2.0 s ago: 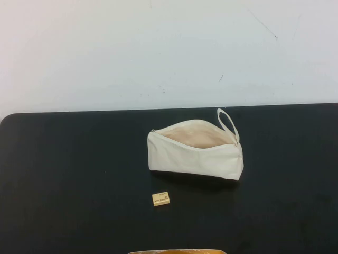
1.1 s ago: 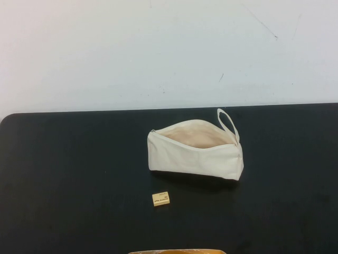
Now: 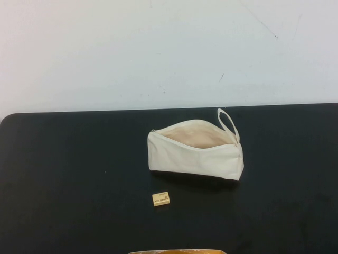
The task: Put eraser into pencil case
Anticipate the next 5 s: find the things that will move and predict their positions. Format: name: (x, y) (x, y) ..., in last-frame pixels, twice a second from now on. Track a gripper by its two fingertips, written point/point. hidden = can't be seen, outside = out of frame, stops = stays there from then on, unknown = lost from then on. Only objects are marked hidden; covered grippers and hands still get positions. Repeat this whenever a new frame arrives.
robot's left gripper: outside outside outside outside outside (44, 165)/(44, 165) (144, 188)/(144, 188) (160, 197)/(169, 212) (162, 195)/(172, 212) (160, 211)/(160, 212) (154, 213)/(158, 219)

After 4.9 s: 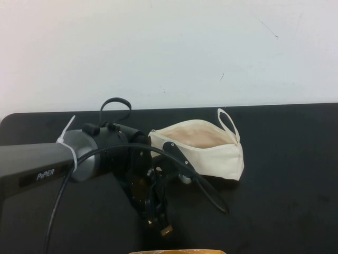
robot's left gripper: (156, 215)/(157, 216) (151, 207)/(160, 221) (152, 214)/(157, 222) (172, 129)/(179, 137) (194, 114)/(205, 122) (201, 73)/(208, 78) (201, 58)/(201, 58) (86, 49)/(86, 49) (11, 203)/(11, 203) outside outside

